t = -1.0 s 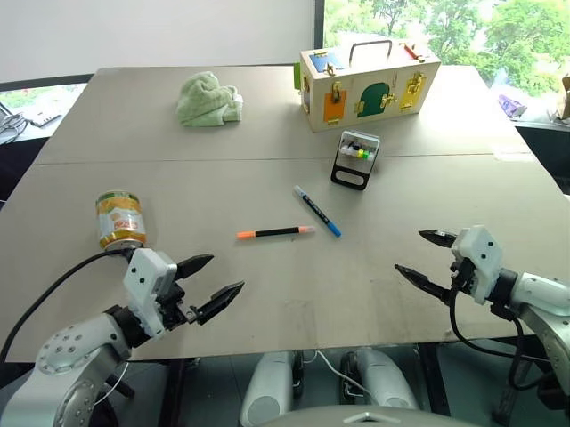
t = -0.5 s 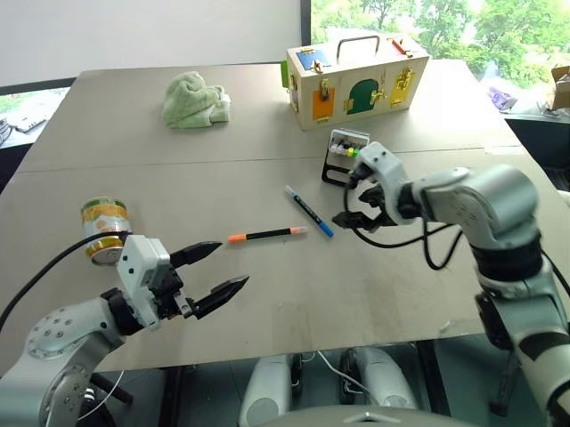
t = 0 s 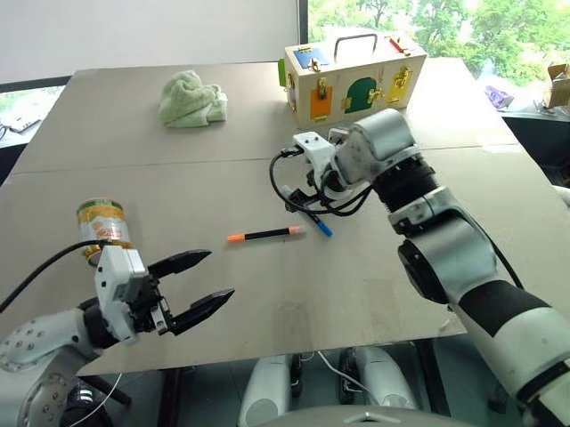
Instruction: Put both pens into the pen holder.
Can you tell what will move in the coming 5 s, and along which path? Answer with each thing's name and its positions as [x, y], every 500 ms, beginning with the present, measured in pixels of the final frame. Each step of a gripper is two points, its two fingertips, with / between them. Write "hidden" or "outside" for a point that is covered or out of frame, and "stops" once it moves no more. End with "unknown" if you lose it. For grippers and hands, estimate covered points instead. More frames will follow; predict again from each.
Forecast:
black pen with blue end: [308, 211] [308, 207] [306, 169] [329, 73] [339, 99] [338, 121] [342, 146] [347, 152] [353, 152] stops
black pen with orange ends: [266, 234] [264, 235] [263, 235] [263, 235] [263, 235] [263, 235] [263, 235] [266, 234] [273, 232] [289, 234] [308, 229]
left gripper: [211, 252]/[235, 289] [218, 241]/[244, 279] [227, 224]/[256, 260] [238, 185]/[270, 222] [236, 176]/[269, 209] [234, 174]/[266, 206] [230, 183]/[263, 213] [245, 199]/[266, 227] [271, 215]/[274, 238] [287, 232]/[289, 239] [305, 230]/[308, 237]
right gripper: [312, 185]/[289, 206] [307, 191]/[295, 202] [301, 156]/[295, 161] [327, 54]/[321, 60] [336, 80]/[329, 85] [338, 100]/[326, 108] [357, 98]/[321, 120] [377, 148]/[345, 180] [388, 223]/[369, 264] [360, 216]/[335, 234] [318, 201]/[306, 206]

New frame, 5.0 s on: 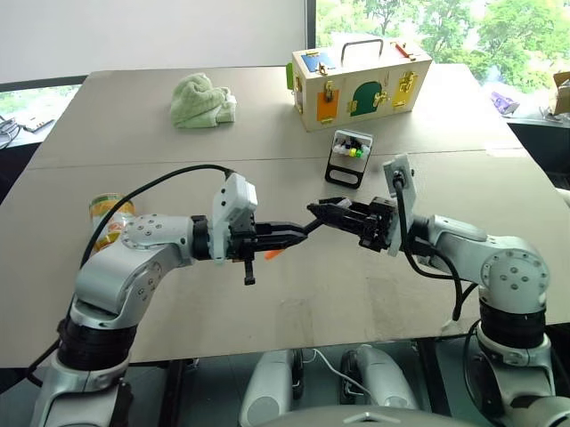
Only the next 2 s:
black pen with orange ends: [308, 229] [328, 204] [375, 130] [364, 140] [352, 150]
left gripper: [305, 230]/[308, 237] [298, 207]/[309, 228] [268, 184]/[292, 206] [258, 191]/[285, 214] [248, 199]/[278, 221]
right gripper: [318, 201]/[306, 206] [331, 184]/[323, 189] [382, 118]/[371, 125] [396, 150]/[377, 166] [410, 182]/[383, 208]

